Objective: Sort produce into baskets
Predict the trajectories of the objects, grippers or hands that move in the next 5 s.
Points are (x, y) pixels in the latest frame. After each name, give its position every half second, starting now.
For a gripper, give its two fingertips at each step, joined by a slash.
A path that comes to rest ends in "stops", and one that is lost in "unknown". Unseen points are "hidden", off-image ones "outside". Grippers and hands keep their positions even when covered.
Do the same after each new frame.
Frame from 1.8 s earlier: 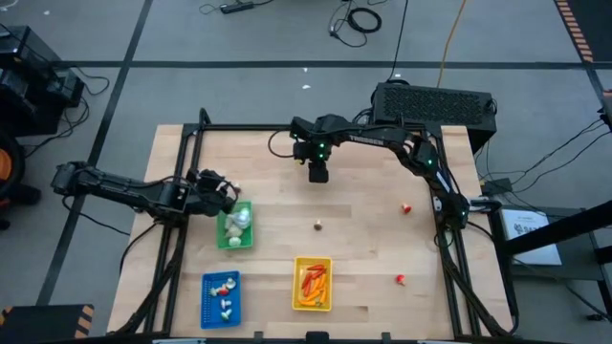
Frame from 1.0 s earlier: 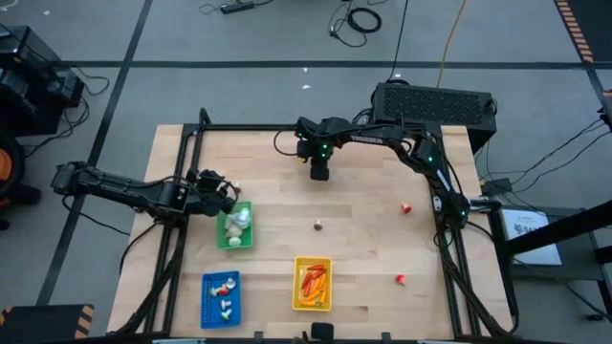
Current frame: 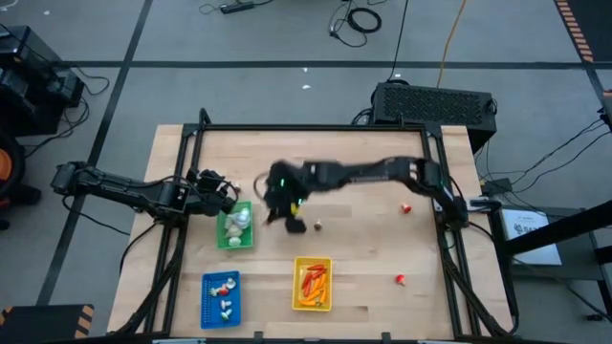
red-capped toy mushroom: (265, 224) (239, 270) (226, 290) stops
robot's left gripper: (226, 178)/(231, 182) (227, 177)/(232, 182) (227, 176)/(232, 180) (228, 173)/(233, 178) (228, 173)/(233, 178) (229, 174)/(234, 178) (229, 174)/(234, 178) (230, 175)/(235, 180) (231, 177)/(236, 182) (248, 176)/(252, 182) (250, 162)/(253, 168)
robot's right gripper: (269, 221)/(269, 221) (240, 282)/(240, 282) (225, 290)/(225, 290) (224, 292)/(223, 292) (227, 296)/(224, 290) (251, 271)/(247, 262) (323, 213)/(321, 205) (371, 189)/(372, 181) (403, 208)/(402, 199) (403, 213)/(403, 205) (405, 212)/(405, 204)

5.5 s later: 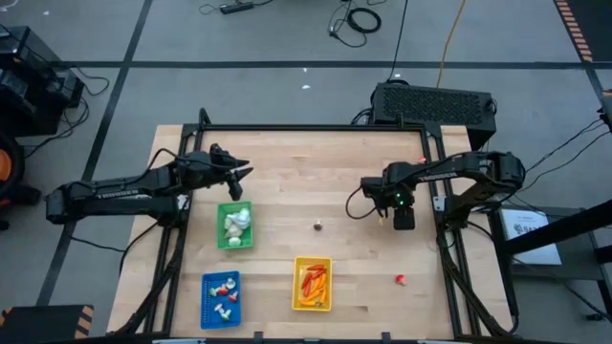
robot's right gripper: (407, 214)/(407, 206) (413, 213)/(412, 206) (405, 207)/(405, 206) (400, 197)/(401, 197) (401, 211)/(409, 200) (414, 222)/(425, 210) (406, 208)/(413, 194) (403, 208)/(411, 196) (406, 210)/(413, 201) (395, 202)/(397, 199) (321, 222)/(321, 218)

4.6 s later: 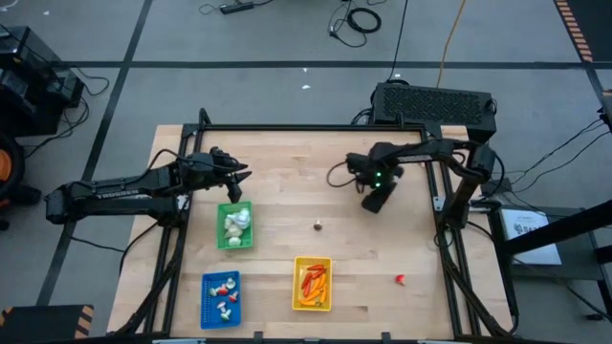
red-capped toy mushroom: hidden hidden (249, 271) (224, 292) (227, 292) (230, 292) stops
robot's left gripper: (248, 166)/(252, 172) (248, 170)/(251, 175) (243, 178)/(246, 184) (243, 179)/(246, 184) (242, 179)/(245, 185) (241, 180)/(244, 185) (230, 167)/(235, 171) (226, 167)/(230, 172) (217, 175)/(220, 180) (217, 171)/(219, 177) (220, 176)/(223, 182)
robot's right gripper: (385, 203)/(387, 200) (305, 232)/(304, 227) (243, 277)/(241, 272) (221, 302)/(219, 297) (223, 305)/(219, 293) (242, 276)/(236, 261) (301, 227)/(298, 215) (333, 211)/(333, 200) (351, 211)/(352, 200) stops

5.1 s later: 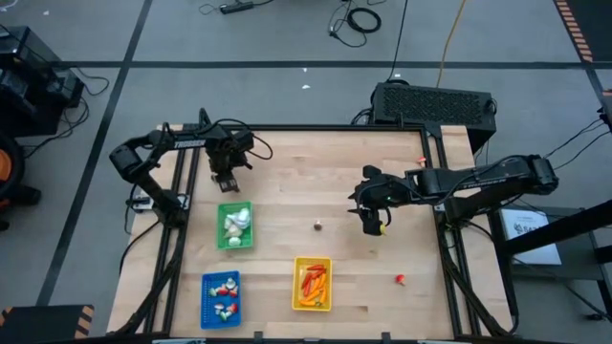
robot's left gripper: (219, 175)/(222, 181) (218, 172)/(219, 178) (218, 177)/(220, 183) (216, 178)/(218, 184) (221, 176)/(222, 182) (211, 180)/(212, 186) (211, 180)/(211, 186) (206, 180)/(206, 186) (202, 186)/(202, 189) (217, 181)/(217, 182) (238, 211)/(238, 213)

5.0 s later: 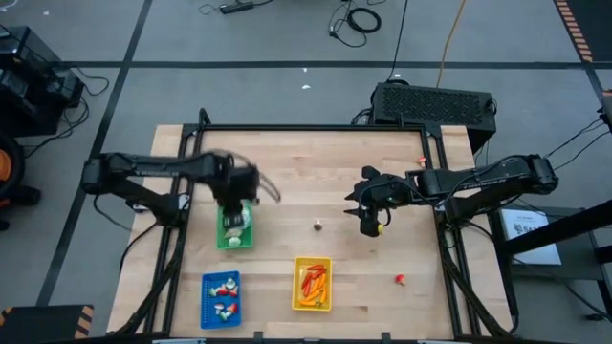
brown-capped toy mushroom: (318, 226) (318, 226) (318, 226) (318, 226) (318, 226) (318, 226) hidden hidden (305, 225) hidden hidden
robot's left gripper: (238, 211)/(238, 213) (235, 268)/(235, 270) (226, 292)/(226, 294) (223, 294)/(223, 299) (223, 292)/(222, 302) (242, 252)/(240, 263) (237, 213)/(238, 223) (242, 195)/(244, 205) (242, 182)/(244, 192) stops
robot's right gripper: (345, 211)/(345, 200) (331, 224)/(331, 213) (320, 224)/(321, 213) (320, 220)/(321, 210) (320, 220)/(321, 210) (315, 229)/(317, 219) (316, 229)/(317, 219) (315, 228)/(317, 219) (309, 230)/(310, 220) stops

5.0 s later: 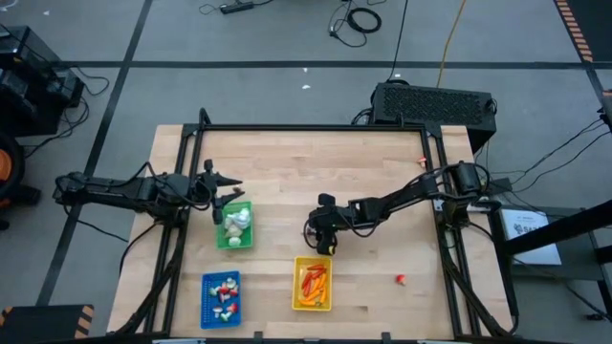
brown-capped toy mushroom: hidden hidden hidden hidden hidden hidden (250, 248) (238, 269) (222, 297) stops
robot's right gripper: (307, 233)/(308, 223) (305, 231)/(305, 221) (299, 222)/(302, 213) (302, 233)/(305, 224) (305, 238)/(307, 229) (306, 235)/(307, 231) (265, 241)/(265, 236) (233, 277)/(231, 271) (218, 301)/(217, 295) (219, 302)/(218, 293) (224, 296)/(222, 285)

